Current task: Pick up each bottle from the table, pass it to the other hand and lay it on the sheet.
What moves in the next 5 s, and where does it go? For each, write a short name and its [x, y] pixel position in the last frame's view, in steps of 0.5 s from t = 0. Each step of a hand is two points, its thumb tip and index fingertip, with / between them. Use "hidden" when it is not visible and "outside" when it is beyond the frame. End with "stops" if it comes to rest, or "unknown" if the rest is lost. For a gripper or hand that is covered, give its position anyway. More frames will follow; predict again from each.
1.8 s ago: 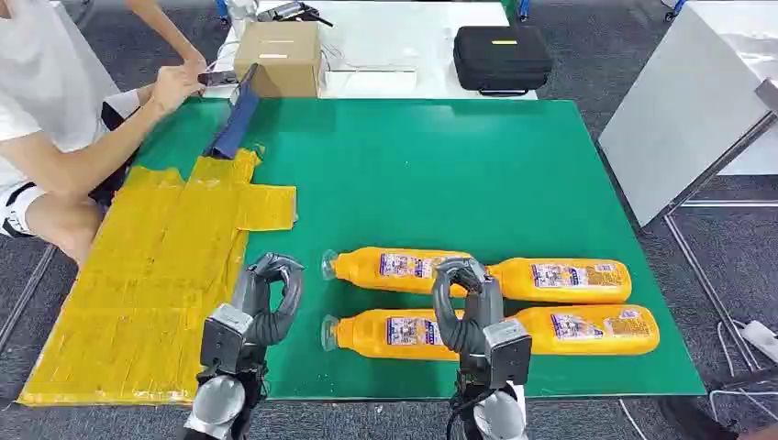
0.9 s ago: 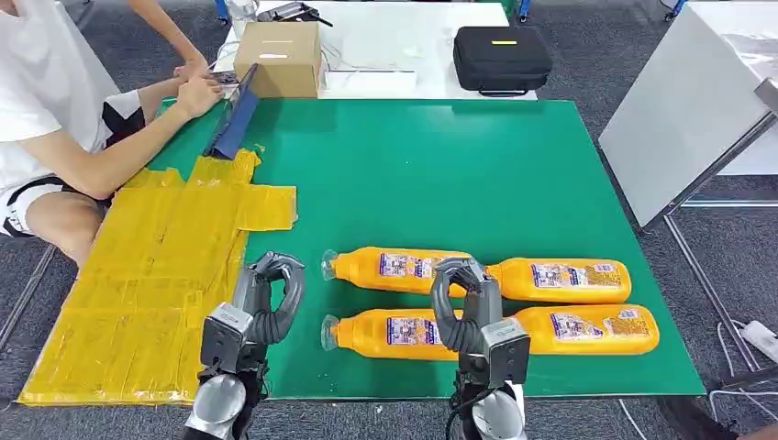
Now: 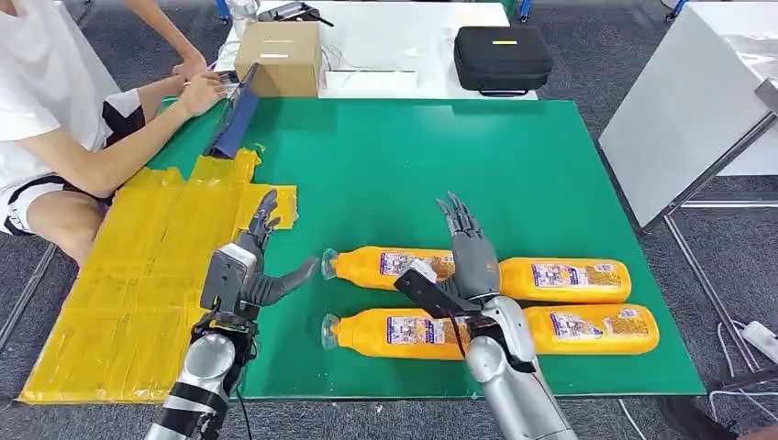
orange detergent bottle: [401, 269] [401, 269] [402, 268] [402, 264] [402, 255] [400, 238] [398, 221] [392, 212] [381, 212] [371, 213] [358, 219]
left robot hand: [316, 259]/[274, 191] [318, 256]/[275, 188] [322, 253]/[278, 186] [329, 250]/[285, 184] [334, 246]/[291, 179] [335, 245]/[294, 178] [337, 244]/[296, 177] [342, 243]/[302, 177] [351, 243]/[314, 179] [361, 243]/[326, 181] [360, 241]/[332, 182]
right robot hand: [413, 270]/[439, 199] [398, 282]/[421, 212] [389, 289]/[410, 222] [395, 286]/[416, 226] [407, 278]/[426, 223] [414, 268]/[432, 214] [422, 259]/[437, 204] [418, 255]/[434, 201] [397, 261]/[418, 207] [376, 266]/[402, 213] [365, 271]/[390, 216]
human hand on the left: [212, 75]/[225, 81] [212, 75]/[225, 80] [211, 75]/[224, 80] [209, 74]/[222, 79] [205, 72]/[217, 74] [201, 72]/[213, 76] [197, 72]/[208, 78] stops

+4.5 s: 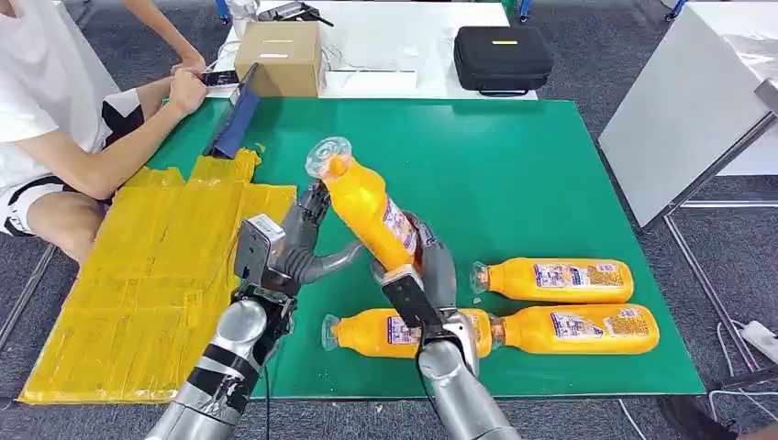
orange detergent bottle: [371, 213] [358, 219] [346, 226] [333, 232] [285, 207] [212, 191] [206, 223] [234, 253] [252, 249] [252, 253] [249, 257]
left robot hand: [361, 243]/[326, 181] [360, 241]/[332, 182] [359, 239]/[339, 183] [359, 237]/[345, 184] [316, 206]/[278, 167] [251, 194]/[200, 155] [246, 234]/[225, 184] [264, 271]/[255, 218] [273, 274]/[253, 212] [260, 250]/[219, 201] [241, 238]/[179, 195]
right robot hand: [376, 266]/[402, 213] [365, 271]/[390, 216] [355, 277]/[377, 220] [344, 282]/[365, 224] [337, 279]/[387, 200] [338, 272]/[399, 183] [326, 271]/[384, 174] [302, 278]/[351, 174] [292, 288]/[332, 185] [305, 309]/[323, 211] [339, 342]/[328, 256]
human hand on the left: [194, 72]/[205, 80] [194, 72]/[205, 80] [194, 73]/[205, 80] [193, 73]/[204, 80] [194, 72]/[206, 81] [194, 72]/[206, 81] [192, 72]/[204, 80] [191, 72]/[203, 80] [192, 73]/[204, 81] [190, 96]/[203, 99] [188, 150]/[201, 146]

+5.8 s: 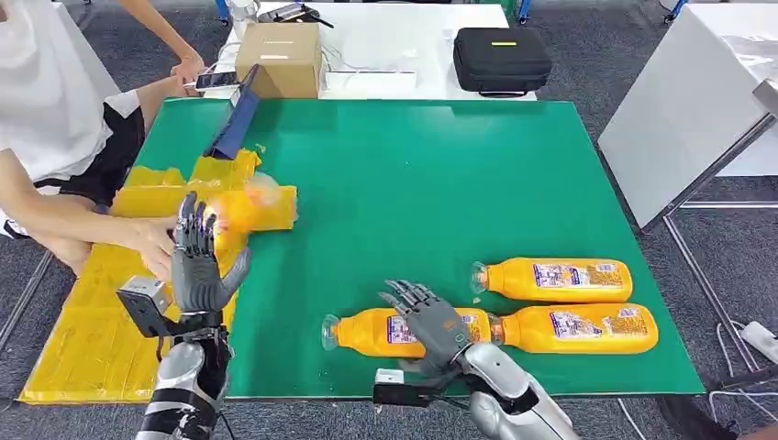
orange detergent bottle: [219, 221] [159, 98] [176, 81] stops
orange detergent bottle: [410, 333] [421, 315] [429, 301] [428, 295] [415, 292] [398, 277] [402, 248] [390, 243] [349, 250] [318, 254] [306, 243]
left robot hand: [247, 249]/[192, 192] [258, 255]/[205, 196] [261, 256]/[208, 198] [263, 255]/[210, 197] [266, 254]/[215, 195] [269, 253]/[218, 195] [289, 262]/[248, 199] [331, 281]/[298, 212] [356, 290]/[312, 224] [343, 285]/[323, 193] [337, 266]/[309, 186]
right robot hand: [402, 363]/[381, 294] [410, 343]/[393, 281] [415, 327]/[404, 273] [414, 318]/[407, 271] [402, 317]/[396, 268] [387, 305]/[390, 252] [390, 278]/[410, 223] [383, 281]/[406, 221] [353, 301]/[369, 229] [327, 308]/[339, 231] [330, 296]/[357, 212]
human hand on the left: [185, 224]/[191, 252] [149, 123]/[183, 136] [162, 106]/[192, 115] outside [57, 253]/[70, 257] [55, 253]/[68, 260] [59, 252]/[71, 266] [104, 201]/[116, 214] [187, 82]/[202, 88] [196, 74]/[210, 81] [199, 73]/[212, 80]
human hand on the right: [202, 73]/[187, 84] [203, 74]/[190, 84] [204, 73]/[192, 84] [203, 75]/[191, 86] [200, 77]/[189, 88] [199, 75]/[188, 86] [199, 72]/[188, 83] [202, 71]/[193, 81] [208, 68]/[204, 77] stops

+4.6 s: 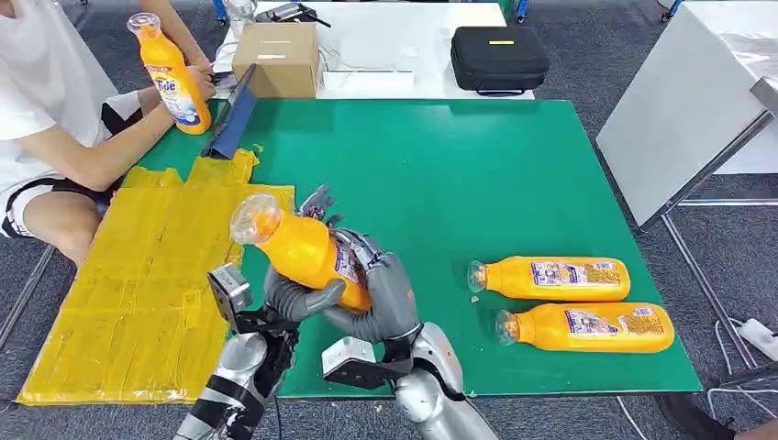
orange detergent bottle: [311, 255] [305, 240] [299, 225] [259, 211] [207, 219] [204, 241] [216, 242] [229, 235] [228, 243] stops
left robot hand: [340, 284]/[326, 187] [336, 261]/[305, 185] [331, 238]/[283, 183] [294, 224]/[254, 172] [245, 232]/[231, 179] [241, 255]/[233, 205] [243, 268]/[236, 211] [261, 265]/[252, 199] [289, 250]/[258, 176] [294, 233]/[226, 138] [299, 241]/[230, 139]
right robot hand: [322, 310]/[333, 231] [332, 293]/[363, 208] [341, 276]/[394, 184] [377, 250]/[440, 161] [423, 225]/[480, 142] [432, 218]/[479, 136] [433, 218]/[475, 136] [434, 230]/[466, 150] [451, 254]/[470, 178] [498, 275]/[514, 211] [556, 284]/[565, 228]
human hand on the left: [198, 73]/[212, 80] [199, 73]/[212, 80] [199, 73]/[213, 80] [199, 73]/[213, 80] [199, 73]/[213, 80] [199, 73]/[213, 80] [199, 73]/[213, 80] [199, 73]/[213, 80] [199, 73]/[213, 81] [194, 72]/[207, 81] [176, 95]/[187, 109]

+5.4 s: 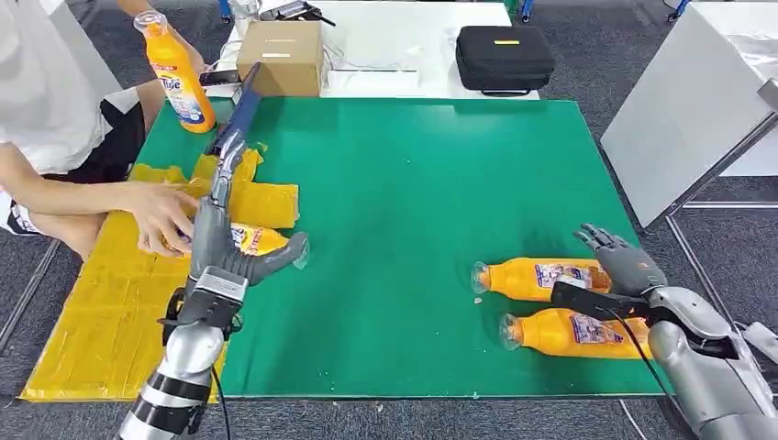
orange detergent bottle: [229, 242] [190, 199] [143, 130] [151, 105] stops
orange detergent bottle: [556, 280] [553, 275] [550, 270] [538, 264] [511, 247] [504, 198] [496, 195] [441, 201] [419, 202] [415, 202] [405, 202]
left robot hand: [304, 236]/[238, 132] [313, 232]/[251, 127] [325, 230]/[267, 125] [331, 232]/[284, 136] [342, 237]/[314, 154] [350, 229]/[326, 158] [359, 226]/[337, 155] [374, 227]/[355, 154] [381, 227]/[364, 153] [383, 226]/[366, 152] [389, 228]/[372, 155]
right robot hand: [562, 284]/[575, 232] [550, 287]/[565, 240] [535, 289]/[552, 247] [520, 287]/[540, 245] [501, 277]/[522, 230] [497, 238]/[538, 190] [475, 233]/[528, 196] [426, 243]/[471, 204] [407, 244]/[449, 203] [404, 244]/[445, 202] [394, 247]/[435, 202]
human hand on the left: [197, 204]/[196, 239] [171, 182]/[185, 198] [139, 135]/[174, 127] [144, 119]/[175, 115] [137, 77]/[154, 84] [187, 85]/[202, 89] [193, 81]/[207, 88] [202, 76]/[216, 84] stops

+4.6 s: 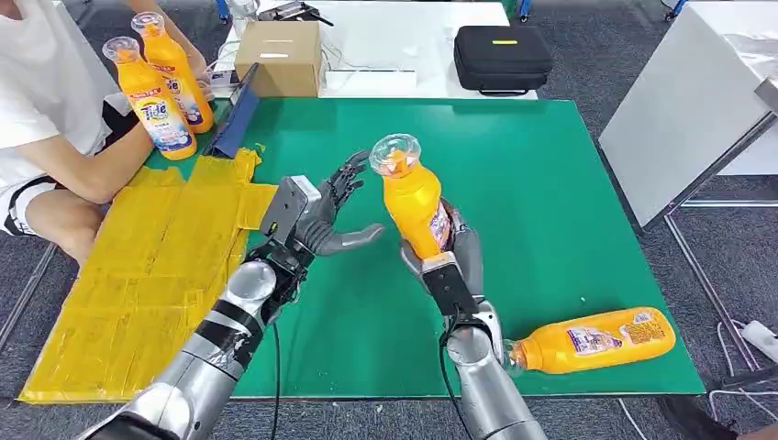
orange detergent bottle: [415, 202] [402, 202] [390, 202] [378, 202] [378, 202] [377, 201] [334, 195] [277, 187] [219, 179] [205, 237] [207, 253]
left robot hand: [383, 226]/[366, 152] [391, 229]/[374, 156] [399, 232]/[381, 160] [407, 235]/[389, 164] [407, 228]/[400, 164] [404, 224]/[400, 170] [363, 217]/[354, 163] [308, 209]/[292, 151] [253, 201]/[231, 140] [241, 254]/[228, 201] [244, 270]/[224, 217]
right robot hand: [404, 244]/[445, 202] [392, 247]/[433, 203] [380, 250]/[421, 203] [368, 253]/[408, 204] [367, 253]/[407, 205] [366, 253]/[406, 206] [369, 249]/[420, 192] [372, 244]/[439, 172] [376, 238]/[458, 152] [374, 243]/[442, 151] [371, 248]/[429, 153]

